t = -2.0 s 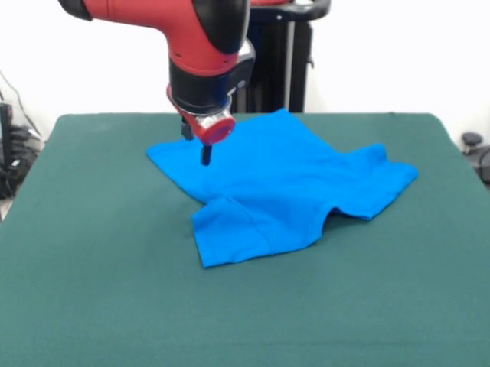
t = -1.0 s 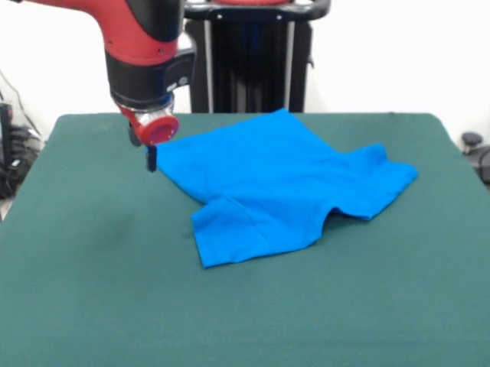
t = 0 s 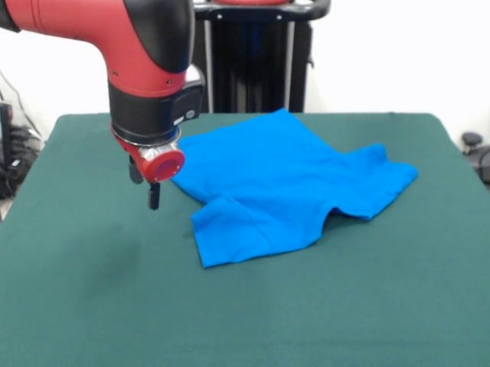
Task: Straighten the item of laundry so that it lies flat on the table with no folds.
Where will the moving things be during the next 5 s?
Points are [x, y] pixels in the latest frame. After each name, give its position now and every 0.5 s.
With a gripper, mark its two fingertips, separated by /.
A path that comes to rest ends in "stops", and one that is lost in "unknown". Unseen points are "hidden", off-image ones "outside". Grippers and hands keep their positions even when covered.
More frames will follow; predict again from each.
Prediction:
gripper: [151, 208]/[138, 189] [166, 221]/[152, 201] [196, 230]/[180, 210] [207, 233]/[191, 213] [206, 240]/[190, 221] [206, 247]/[190, 228] [209, 242]/[194, 222] [226, 239]/[209, 219] [240, 241]/[222, 221] [243, 244]/[226, 224] [246, 247]/[229, 228]

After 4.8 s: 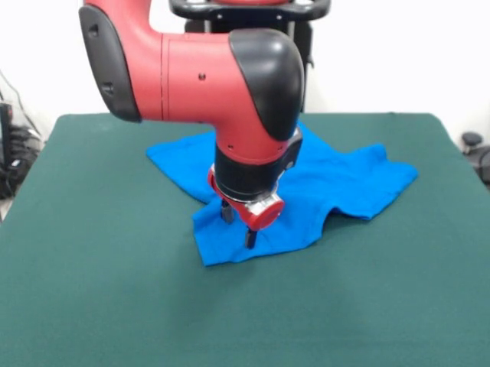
blue T-shirt: [273, 184] [273, 184] [273, 185] [273, 186] [273, 186] [273, 187] [273, 192] [271, 199] [270, 209] [270, 216] [270, 222]
gripper: [246, 245]/[229, 226] [246, 247]/[229, 228] [246, 251]/[229, 231] [245, 253]/[227, 232] [244, 255]/[222, 237] [244, 256]/[221, 239] [244, 262]/[221, 244] [242, 276]/[219, 258] [241, 291]/[217, 272] [239, 304]/[215, 284] [239, 309]/[215, 289]

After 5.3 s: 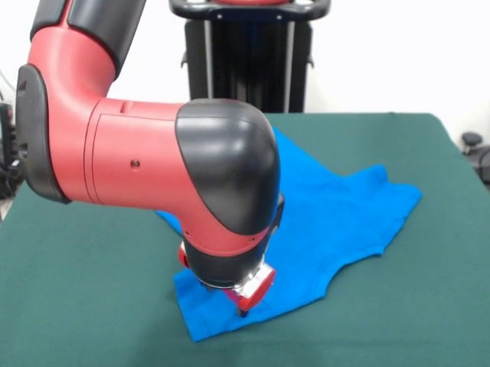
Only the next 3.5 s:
gripper: [238, 316]/[213, 296] [239, 319]/[213, 299] [231, 304]/[205, 285] [226, 289]/[200, 272] [234, 275]/[208, 260] [250, 258]/[224, 244] [259, 242]/[232, 226] [272, 219]/[242, 203]

